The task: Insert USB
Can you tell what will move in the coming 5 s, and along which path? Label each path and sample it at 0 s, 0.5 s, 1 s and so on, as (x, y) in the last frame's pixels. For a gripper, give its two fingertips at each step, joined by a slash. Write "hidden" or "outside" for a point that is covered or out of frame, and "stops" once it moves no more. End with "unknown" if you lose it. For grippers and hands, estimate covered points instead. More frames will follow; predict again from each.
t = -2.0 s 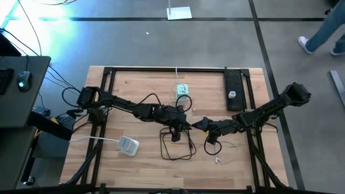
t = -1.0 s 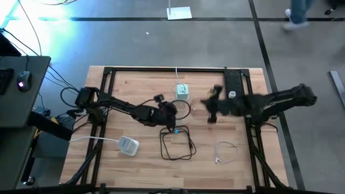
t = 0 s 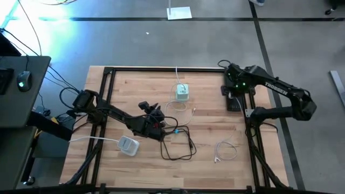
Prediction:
black USB cable: (177, 143) (177, 143) (177, 143) (177, 143) (177, 143) (177, 143) (177, 143) (178, 144) (178, 145) (178, 146) (176, 152)
robot's left gripper: (158, 103)/(160, 105) (162, 104)/(163, 106) (162, 105)/(164, 107) (163, 106)/(164, 108) (162, 105)/(163, 107) (156, 111)/(156, 111) (133, 132)/(133, 132) (110, 146)/(110, 146) (112, 150)/(112, 150) (119, 154)/(119, 154) (129, 149)/(129, 149)
robot's right gripper: (232, 97)/(232, 97) (232, 94)/(232, 94) (232, 95)/(232, 95) (227, 85)/(233, 84) (217, 82)/(223, 76) (182, 124)/(181, 115) (164, 133)/(164, 126) (164, 136)/(164, 131) (164, 137)/(163, 133) (163, 134)/(163, 134) (160, 143)/(160, 143)

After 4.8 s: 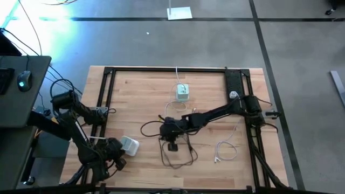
black USB cable: (177, 150) (174, 154) (174, 158) (175, 150) (176, 142) (177, 142) (177, 142) (177, 145) (177, 148) (176, 152) (176, 153)
white socket cube with charger: (128, 145) (132, 135) (133, 130) stops
robot's left gripper: (124, 152)/(124, 152) (136, 142)/(136, 142) (149, 144)/(149, 144) (157, 144)/(158, 149) (156, 145)/(158, 150) (153, 151)/(154, 156) (153, 149)/(155, 154) (153, 150)/(154, 155) (154, 147)/(155, 152) (154, 141)/(155, 146) (155, 143)/(156, 148)
robot's right gripper: (162, 138)/(162, 138) (158, 143)/(158, 143) (159, 144)/(159, 144) (161, 145)/(161, 145) (163, 146)/(163, 146) (166, 145)/(163, 142) (162, 143)/(162, 142) (162, 144)/(159, 141) (161, 141)/(161, 141) (159, 144)/(159, 144) (158, 145)/(158, 145)

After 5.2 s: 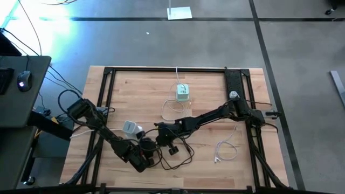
black USB cable: (176, 153) (175, 154) (173, 156) (172, 158) (172, 158) (171, 161) (169, 157) (166, 152) (164, 149) (160, 149) (157, 148)
robot's left gripper: (155, 143)/(157, 148) (156, 145)/(156, 145) (153, 148)/(153, 148) (153, 148)/(153, 148) (153, 149)/(153, 149) (151, 148)/(151, 149) (125, 143)/(126, 145) (112, 141)/(112, 141) (113, 127)/(113, 127) (122, 127)/(122, 127) (125, 129)/(125, 129)
robot's right gripper: (158, 145)/(158, 145) (158, 145)/(158, 145) (157, 150)/(155, 146) (153, 150)/(152, 146) (153, 149)/(152, 146) (152, 146)/(152, 146) (151, 132)/(151, 132) (152, 133)/(152, 133) (149, 134)/(149, 134) (146, 133)/(146, 133) (144, 132)/(144, 132)

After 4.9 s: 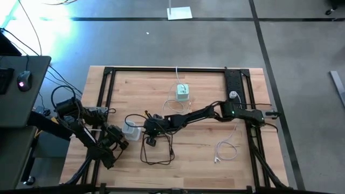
robot's left gripper: (125, 129)/(125, 129) (124, 129)/(124, 129) (123, 130)/(123, 130) (125, 129)/(125, 129) (127, 129)/(127, 129) (124, 129)/(124, 129) (120, 137)/(120, 137) (127, 108)/(127, 108) (139, 103)/(139, 103) (143, 96)/(143, 96) (141, 101)/(141, 101)
robot's right gripper: (144, 133)/(144, 133) (144, 132)/(144, 132) (145, 132)/(145, 132) (143, 132)/(143, 132) (142, 134)/(142, 134) (142, 135)/(142, 132) (157, 129)/(156, 123) (198, 108)/(199, 103) (223, 98)/(224, 94) (219, 95)/(220, 92) (217, 97)/(218, 94)

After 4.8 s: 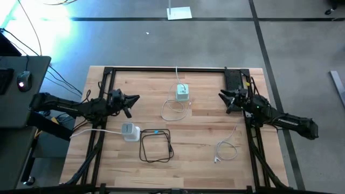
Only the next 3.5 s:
robot's left gripper: (140, 96)/(140, 96) (142, 103)/(142, 103) (141, 104)/(141, 104) (132, 95)/(132, 95) (132, 94)/(132, 94) (133, 95)/(133, 95) (133, 95)/(133, 95) (137, 113)/(137, 113)
robot's right gripper: (218, 94)/(220, 91) (217, 97)/(218, 94) (218, 111)/(217, 107) (218, 114)/(217, 110) stops

